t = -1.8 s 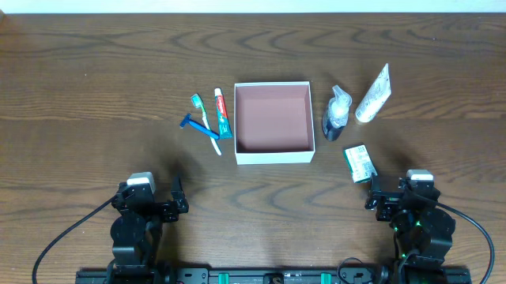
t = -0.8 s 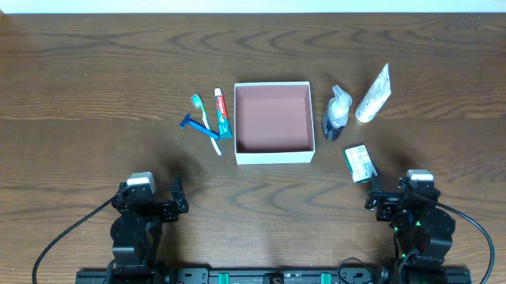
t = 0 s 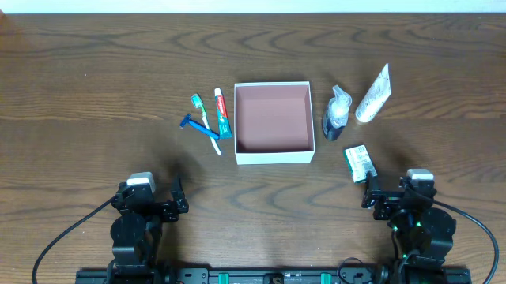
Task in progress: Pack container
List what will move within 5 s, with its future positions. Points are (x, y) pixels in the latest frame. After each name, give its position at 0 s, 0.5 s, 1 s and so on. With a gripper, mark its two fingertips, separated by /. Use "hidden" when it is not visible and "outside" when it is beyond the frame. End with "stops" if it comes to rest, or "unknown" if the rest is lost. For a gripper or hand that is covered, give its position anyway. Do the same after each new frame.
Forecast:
white lotion tube: (375, 95) (375, 95) (375, 95) (375, 95) (375, 95) (376, 96) (381, 67) (332, 56) (300, 72) (293, 87) (288, 84)
robot's right gripper: (368, 173)/(407, 174) (367, 157)/(406, 157) (385, 92)/(427, 96) (381, 65)/(422, 72) (369, 75)/(393, 79) (384, 79)/(387, 79) (404, 48)/(404, 48) (328, 40)/(328, 40) (295, 63)/(295, 63) (294, 69)/(295, 69) (297, 64)/(308, 62)

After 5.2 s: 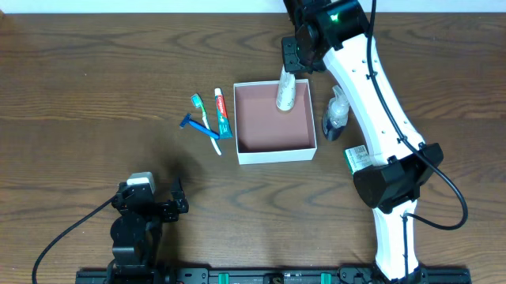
clear pump bottle with dark liquid: (336, 114) (336, 114) (336, 114) (337, 114) (337, 114) (330, 113) (311, 109) (299, 110) (297, 118) (302, 122) (304, 126)
robot's right gripper: (295, 63)/(310, 62) (332, 69)/(358, 68) (330, 91)/(361, 91) (323, 108)/(350, 109) (332, 108)/(348, 109) (335, 106)/(351, 107) (333, 93)/(352, 94) (292, 109)/(309, 106) (285, 115)/(301, 112) (289, 109)/(307, 106) (288, 109)/(315, 105)

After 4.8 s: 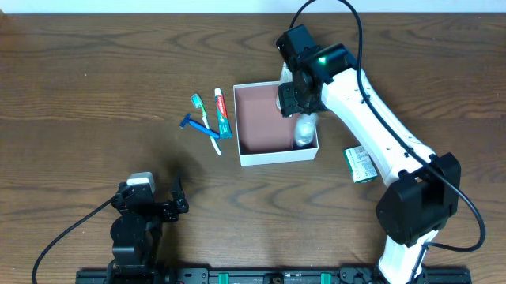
small green and white soap box: (360, 163) (360, 163) (360, 163) (360, 163) (360, 163) (362, 172) (350, 164) (303, 141) (263, 125) (258, 118) (253, 114)
robot's right gripper: (288, 109)/(314, 105) (295, 100)/(330, 96) (355, 119)/(401, 123) (344, 152)/(383, 151) (343, 160)/(376, 158) (352, 167)/(368, 166) (347, 163)/(364, 163) (278, 145)/(295, 140) (251, 125)/(267, 121) (249, 118)/(270, 113) (248, 108)/(272, 101)

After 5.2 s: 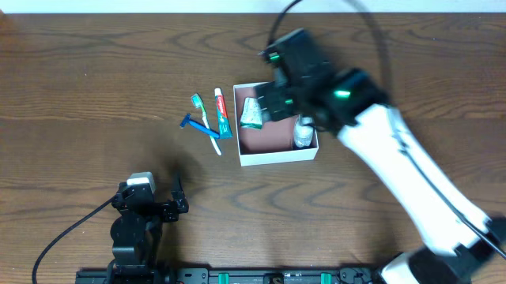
blue razor: (199, 127) (199, 127) (199, 127) (199, 127) (199, 127) (199, 127) (199, 127) (199, 127) (207, 124) (221, 122) (236, 120)
robot's left gripper: (137, 177)/(177, 174) (137, 177)/(177, 174) (150, 177)/(189, 178) (149, 133)/(189, 131) (171, 126)/(203, 114) (181, 135)/(203, 119) (187, 132)/(204, 118) (197, 129)/(207, 120) (199, 132)/(203, 128) (193, 114)/(194, 114) (230, 117)/(231, 117)
robot's right gripper: (259, 100)/(290, 91) (384, 75)/(431, 88) (387, 93)/(431, 109) stops

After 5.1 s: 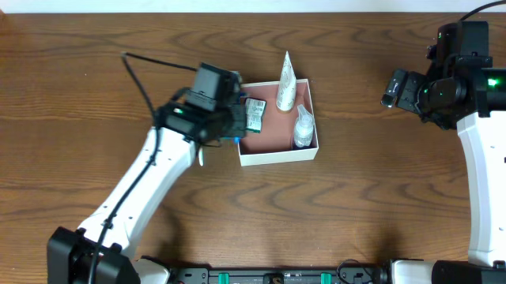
blue razor: (239, 119) (259, 123) (274, 141) stops
green and white toothbrush: (201, 132) (201, 132) (201, 132) (201, 132) (201, 132) (200, 132) (198, 131) (213, 122) (248, 119) (262, 132) (262, 132)
robot's left gripper: (240, 117)/(242, 117) (252, 115)/(259, 116) (228, 117)/(248, 117) (177, 120)/(204, 119) (188, 126)/(206, 128) (194, 127)/(205, 129) (199, 131)/(200, 131) (203, 99)/(204, 99) (261, 109)/(262, 109) (218, 99)/(241, 97) (198, 103)/(220, 99)

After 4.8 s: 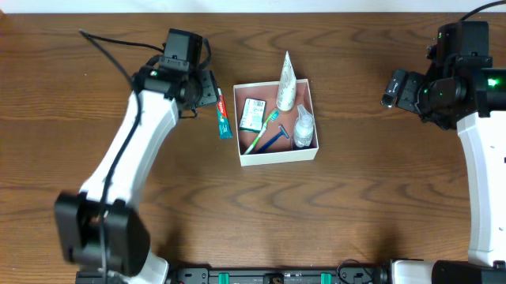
robot's left gripper: (189, 95)/(213, 90) (204, 108)/(225, 105) (208, 111)/(226, 111) (213, 121)/(227, 121) (215, 134)/(222, 134) (218, 132)/(219, 132) (211, 118)/(211, 118) (208, 107)/(226, 106) (202, 91)/(222, 89) (197, 86)/(215, 83) (201, 86)/(215, 84)

